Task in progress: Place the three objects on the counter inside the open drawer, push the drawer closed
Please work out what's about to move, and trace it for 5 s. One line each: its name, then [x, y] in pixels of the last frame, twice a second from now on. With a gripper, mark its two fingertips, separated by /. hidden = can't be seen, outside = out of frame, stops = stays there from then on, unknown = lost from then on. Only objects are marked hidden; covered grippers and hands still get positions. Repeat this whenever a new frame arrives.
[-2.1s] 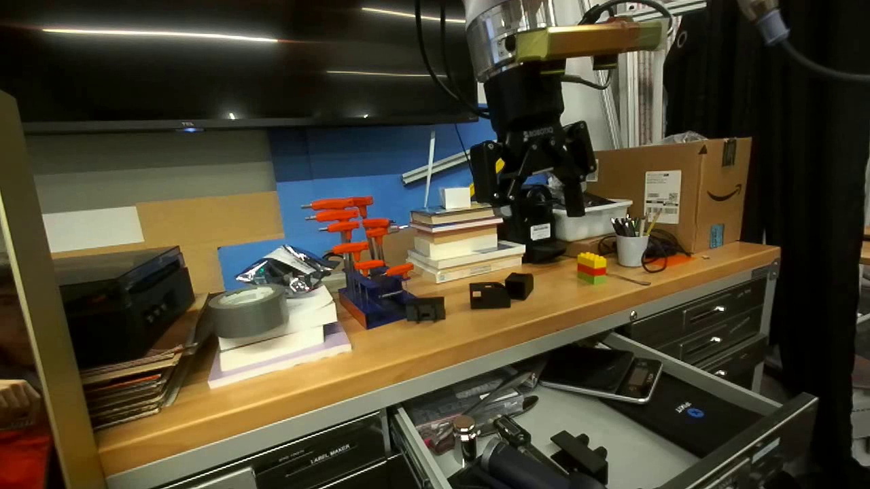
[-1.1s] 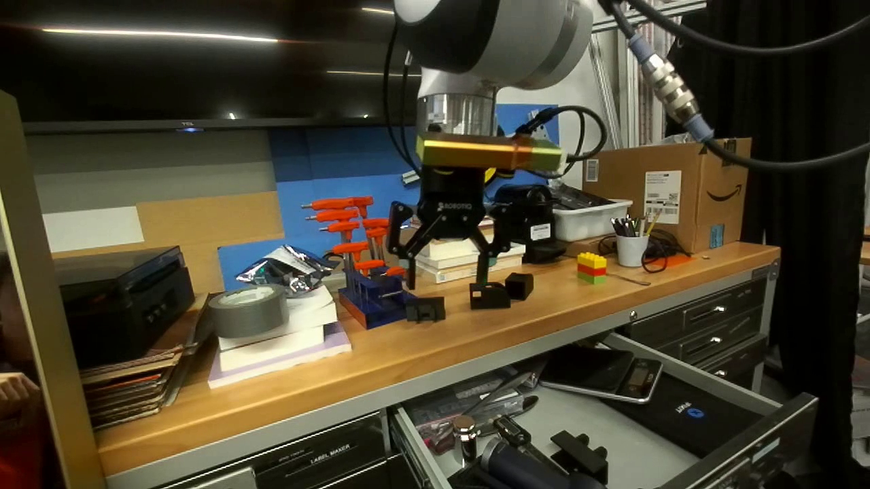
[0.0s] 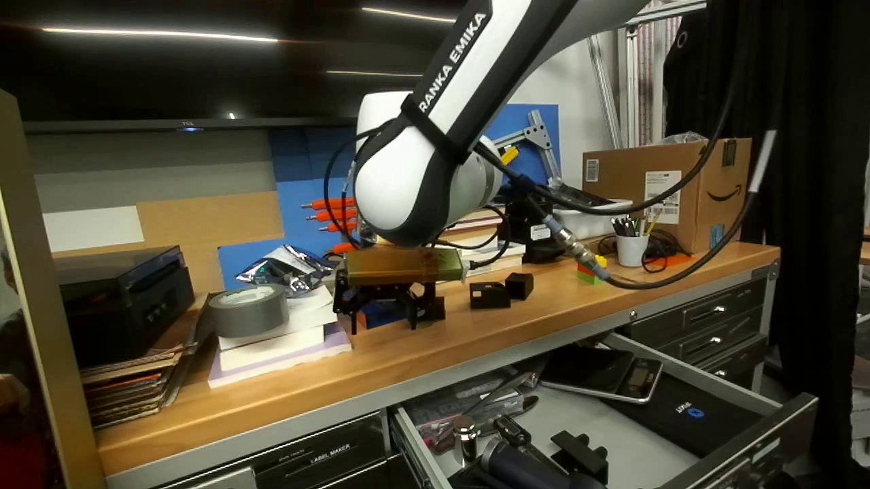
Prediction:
black plastic bracket: [426, 310] [426, 310] [426, 310] [426, 310] [426, 310] [421, 309] [417, 308] [423, 306] [480, 292] [529, 323] [578, 353]
black hollow block: [489, 295] [489, 295] [489, 295] [489, 295] [489, 295] [489, 295] [489, 295] [491, 295] [519, 296] [529, 295] [540, 294]
gripper: [409, 326]/[355, 331] [431, 326]/[384, 339] [436, 315]/[389, 329] [446, 321]/[401, 332] [443, 318]/[400, 324] [442, 318]/[399, 323] [431, 321]/[408, 323] [433, 320]/[412, 322] [495, 307]/[474, 310] [549, 303]/[525, 307] [594, 329]/[566, 334]

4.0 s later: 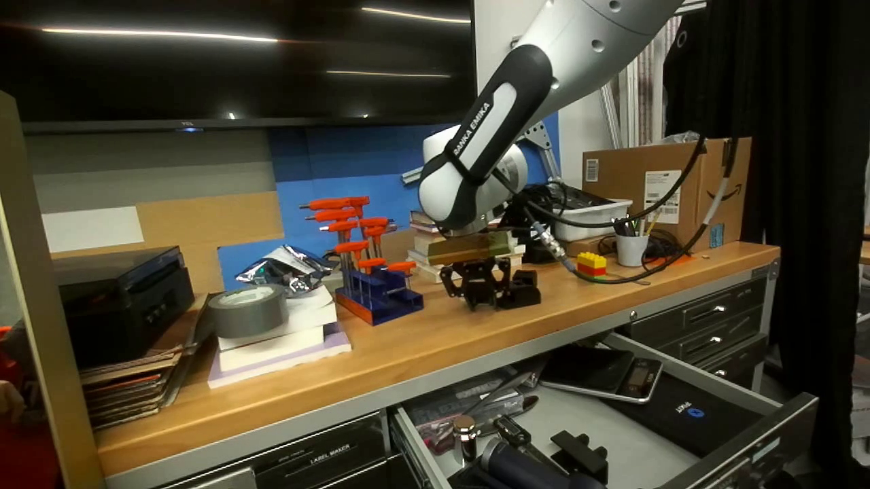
black plastic bracket: [480, 292] [529, 323] [578, 353] [621, 387] [642, 436] [644, 456] stops
black hollow block: [519, 296] [529, 295] [540, 294] [548, 293] stops
gripper: [495, 307]/[474, 310] [549, 303]/[525, 307] [594, 329]/[566, 334] [645, 395]/[613, 399] [675, 446]/[640, 449] [693, 458]/[630, 461] [626, 387]/[566, 388] [564, 305]/[511, 299] [555, 288]/[508, 284] [560, 286]/[517, 284] [564, 292]/[522, 290]

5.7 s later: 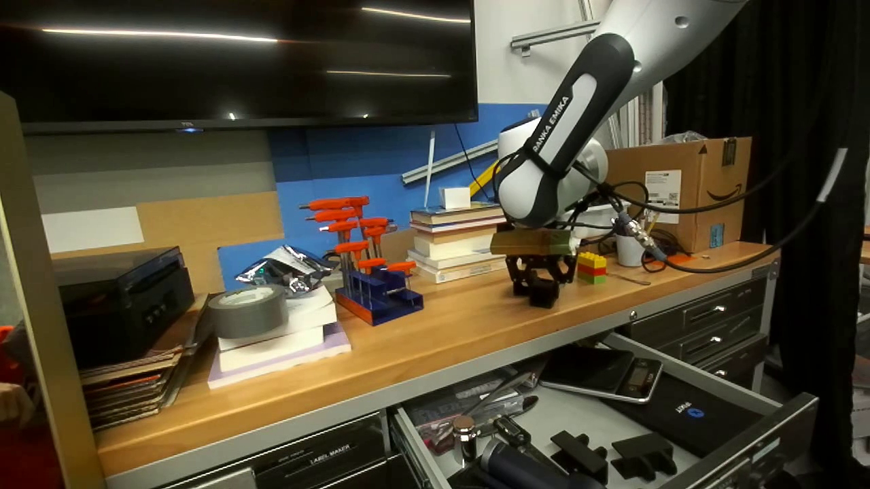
black hollow block: [544, 293] [553, 299] [570, 322] [577, 386] [562, 416] [536, 411] [532, 405] [549, 405] [555, 413] stops
gripper: [557, 296]/[537, 295] [568, 301]/[547, 301] [585, 328]/[560, 329] [597, 391]/[569, 393] [581, 432]/[553, 435] [544, 410]/[517, 412] [543, 409]/[518, 410] [567, 406]/[537, 408] [572, 386]/[521, 389] [558, 330]/[505, 337] [529, 275]/[480, 278]

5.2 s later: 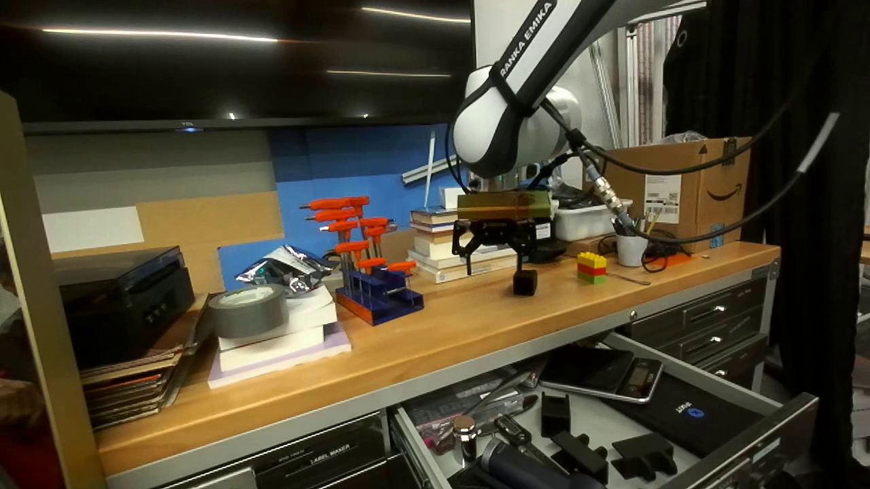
gripper: [518, 272]/[472, 274] [518, 282]/[478, 284] [524, 261]/[485, 263] [546, 257]/[508, 263] [560, 278]/[522, 283] [559, 290]/[521, 292] [550, 286]/[512, 284] [552, 283]/[516, 279] [551, 286]/[515, 281] [547, 285]/[513, 277] [543, 282]/[510, 272]

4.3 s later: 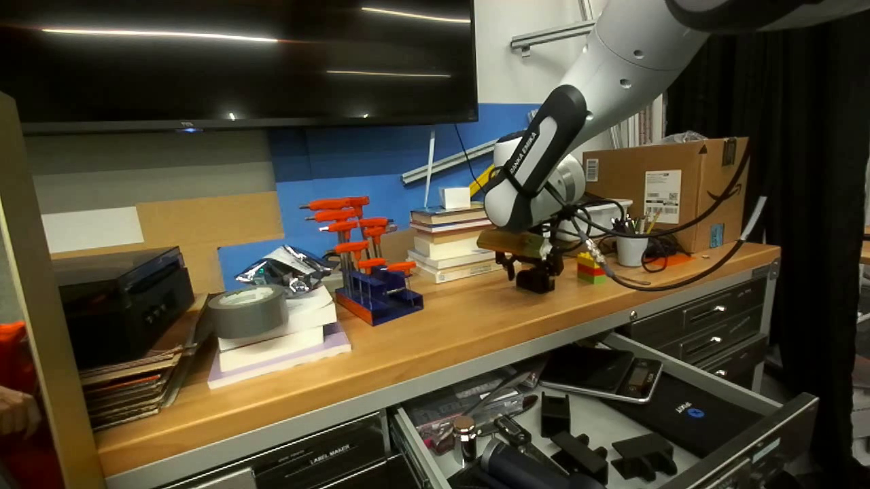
black rectangular block: [534, 280] [533, 279] [531, 279] [532, 278] [542, 277] [552, 276] [574, 284] [594, 322] [598, 367] [594, 395] [597, 407]
gripper: [549, 286]/[514, 279] [544, 283]/[511, 274] [542, 281]/[512, 268] [545, 281]/[517, 266] [539, 277]/[522, 268] [542, 275]/[526, 269] [585, 282]/[564, 282] [608, 316]/[580, 318] [614, 380]/[583, 382] [608, 410]/[578, 408] [602, 404]/[574, 398]

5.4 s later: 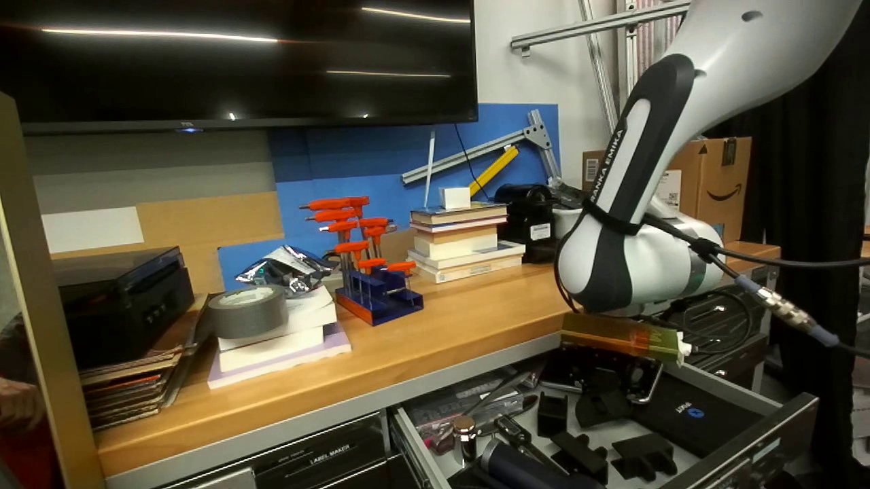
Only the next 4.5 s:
gripper: [617, 408]/[585, 401] [636, 415]/[577, 403] [644, 396]/[584, 390] [685, 374]/[619, 370] [744, 395]/[665, 382] [726, 422]/[650, 396] [720, 449]/[646, 418] [739, 487]/[661, 454] outside/[647, 474] outside/[620, 454]

